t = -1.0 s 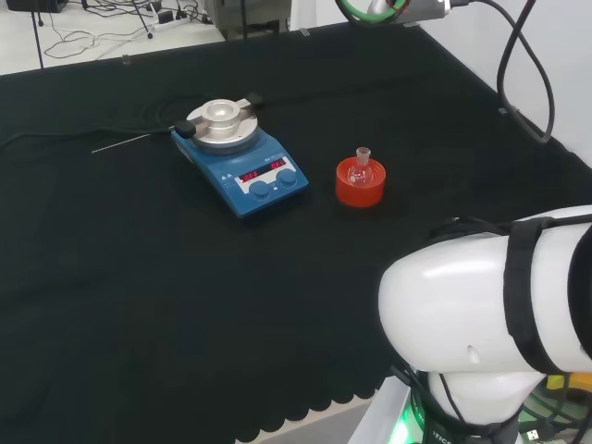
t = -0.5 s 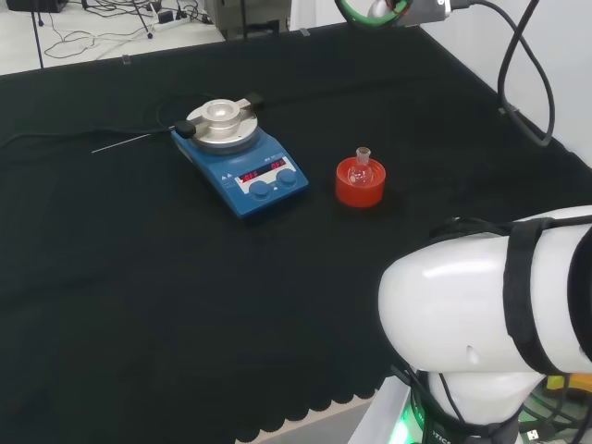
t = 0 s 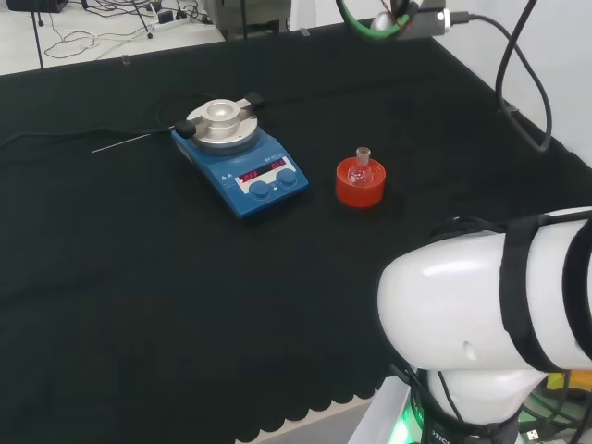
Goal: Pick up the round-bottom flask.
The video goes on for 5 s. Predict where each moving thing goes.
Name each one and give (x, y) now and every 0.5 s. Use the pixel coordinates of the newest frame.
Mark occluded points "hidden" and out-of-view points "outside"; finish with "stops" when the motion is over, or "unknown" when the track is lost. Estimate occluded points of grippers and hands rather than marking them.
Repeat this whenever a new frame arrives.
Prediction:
robot's hand: outside (345, 0) (361, 40) (367, 79) (371, 116) (376, 119) (376, 146) (374, 147) (371, 149) (366, 155) (364, 155)

